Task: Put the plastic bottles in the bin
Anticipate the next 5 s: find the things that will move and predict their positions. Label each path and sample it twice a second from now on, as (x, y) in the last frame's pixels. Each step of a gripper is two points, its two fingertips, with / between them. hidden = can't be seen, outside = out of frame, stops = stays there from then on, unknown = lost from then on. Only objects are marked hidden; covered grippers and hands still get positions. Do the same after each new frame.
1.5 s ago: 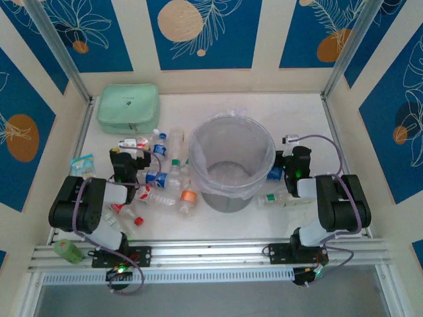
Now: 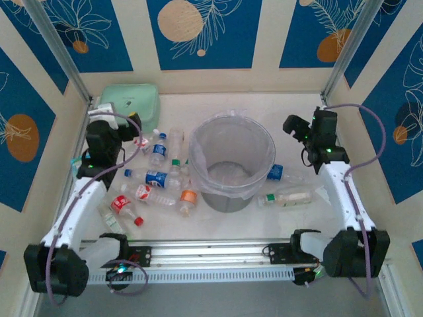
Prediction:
clear tea bottle with green neck: (286, 199) (286, 198) (286, 197) (286, 195) (307, 143) (235, 124) (224, 161) (225, 173) stops
robot's left gripper: (107, 117)/(131, 112) (155, 119)/(174, 119) (186, 132)/(202, 135) (192, 136)/(207, 139) (191, 135)/(207, 137) (189, 135)/(205, 137) (186, 135)/(202, 136) stops
robot's right gripper: (296, 121)/(317, 134) (293, 182)/(307, 200) (285, 187)/(298, 205) (287, 189)/(295, 200) (311, 137)/(320, 147) (234, 118)/(246, 119) (224, 160)/(236, 158) (220, 171)/(237, 170) (224, 150)/(248, 150) (288, 132)/(310, 147) (288, 157)/(298, 179)

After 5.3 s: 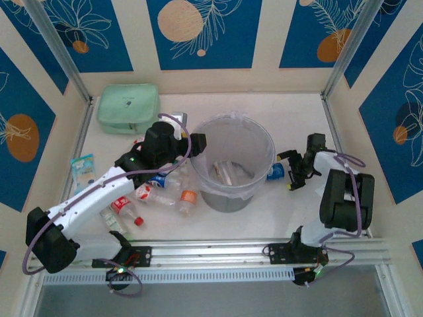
grey bin with plastic liner: (232, 162) (232, 162) (232, 162) (232, 162) (232, 162) (232, 162) (231, 162) (232, 162) (240, 161) (250, 159) (250, 159)
clear tea bottle with green neck: (226, 176) (226, 176) (226, 176) (226, 176) (226, 176) (226, 176) (227, 176) (230, 175) (237, 174) (246, 172) (246, 172)
blue-label bottle with white cap: (281, 170) (282, 171) (298, 159) (313, 126) (288, 134) (253, 154) (225, 169) (220, 171) (225, 170) (233, 168) (233, 168)
robot's left gripper: (186, 132)/(204, 133) (187, 131)/(205, 132) (187, 131)/(205, 132) (188, 130)/(205, 132) (188, 130)/(206, 132) (189, 130)/(206, 130) (189, 130)/(206, 130) (189, 129)/(206, 130) (194, 127)/(210, 126) (208, 121)/(226, 122) (193, 109)/(217, 115)
robot's right gripper: (282, 162)/(289, 184) (281, 165)/(287, 183) (298, 154)/(302, 166) (322, 122)/(326, 129) (249, 116)/(254, 118) (227, 164)/(234, 162) (223, 170)/(235, 168) (229, 151)/(253, 149) (276, 128)/(300, 137) (281, 143)/(297, 157) (278, 141)/(292, 154)

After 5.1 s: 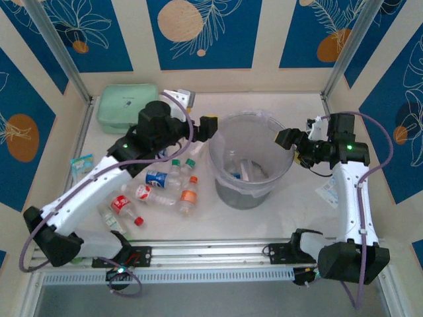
clear tea bottle with green neck: (198, 151) (198, 151) (198, 151) (197, 150) (196, 149) (195, 148) (196, 148) (197, 146) (184, 123) (193, 104) (225, 117)
robot's left gripper: (190, 107)/(214, 114) (182, 123)/(202, 127) (186, 143)/(204, 148) (190, 144)/(203, 148) (189, 127)/(201, 130) (184, 128)/(201, 131) (188, 141)/(205, 144) (192, 144)/(203, 145) (180, 120)/(192, 121) (172, 96)/(185, 99) (222, 101)/(234, 109)
robot's right gripper: (278, 141)/(292, 154) (283, 139)/(296, 154) (285, 142)/(297, 156) (283, 143)/(296, 158) (283, 143)/(295, 157) (283, 143)/(295, 157) (283, 143)/(296, 157) (283, 143)/(296, 158) (287, 142)/(299, 157) stops

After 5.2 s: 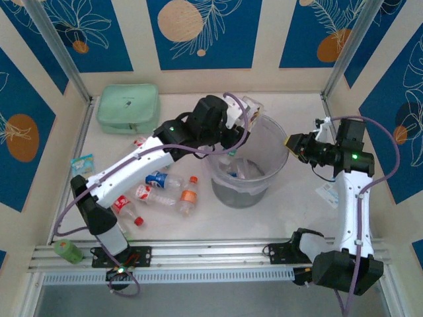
clear tea bottle with green neck: (241, 129) (244, 146) (247, 164) (248, 168) stops
orange-label bottle: (189, 196) (189, 196) (189, 196) (189, 196) (189, 196) (189, 196) (189, 196) (191, 196) (196, 181) (200, 157) (203, 134)
robot's left gripper: (234, 121)/(246, 129) (241, 149)/(250, 155) (240, 151)/(255, 160) (236, 136)/(254, 149) (180, 116)/(203, 127) (174, 169)/(192, 174) (181, 192)/(199, 195) (185, 185)/(202, 187) (185, 189)/(198, 191) (180, 179)/(191, 181) (172, 128)/(185, 131)
robot's right gripper: (286, 143)/(289, 146) (284, 143)/(287, 146) (283, 142)/(287, 148) (282, 142)/(288, 148) (282, 142)/(288, 149) (282, 143)/(288, 151) (282, 143)/(288, 150) (281, 143)/(288, 151) (281, 143)/(288, 151) (281, 143)/(287, 151) (277, 143)/(284, 151)

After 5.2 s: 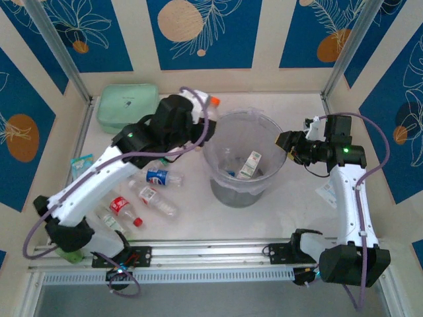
orange-label bottle: (205, 124) (232, 148) (249, 165) (248, 173) stops
red-label bottle with white cap: hidden hidden (137, 148) (137, 148) (137, 148) (137, 148) (137, 148) (137, 148) (138, 147) (139, 146) (139, 137)
robot's left gripper: (199, 116)/(210, 120) (249, 143)/(257, 149) (253, 163)/(261, 168) (251, 160)/(267, 169) (244, 145)/(262, 157) (192, 113)/(216, 125) (116, 133)/(141, 132) (118, 141)/(141, 140) (126, 146)/(148, 146) (131, 147)/(146, 147) (131, 138)/(144, 138)
robot's right gripper: (278, 142)/(285, 150) (278, 142)/(285, 149) (278, 141)/(285, 149) (278, 142)/(287, 150) (279, 143)/(289, 152) (280, 140)/(292, 152) (286, 136)/(299, 148) stops

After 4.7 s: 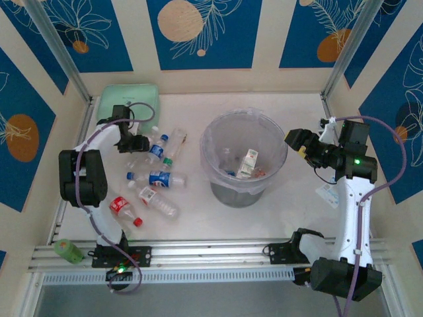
red-label bottle with white cap: (139, 146) (139, 131) (161, 103) (228, 112) (249, 137) (245, 153) (241, 158) stops
small Pepsi bottle with blue cap: (156, 151) (156, 151) (156, 151) (156, 151) (156, 151) (156, 151) (156, 151) (156, 151) (156, 151) (150, 151) (143, 149)
robot's left gripper: (132, 146)/(146, 146) (128, 131)/(141, 131) (144, 106)/(159, 109) (212, 108)/(222, 115) (238, 140)/(246, 145) (235, 154)/(243, 160) (234, 150)/(252, 163) (198, 110)/(222, 125) (169, 137)/(190, 144) (165, 141)/(185, 146) (169, 143)/(183, 147)
robot's right gripper: (288, 138)/(300, 150) (289, 136)/(301, 148) (287, 133)/(298, 145) (283, 141)/(287, 147) (284, 144)/(287, 146) (284, 142)/(287, 145) (284, 141)/(288, 145) (284, 141)/(289, 146) (284, 142)/(289, 148) stops

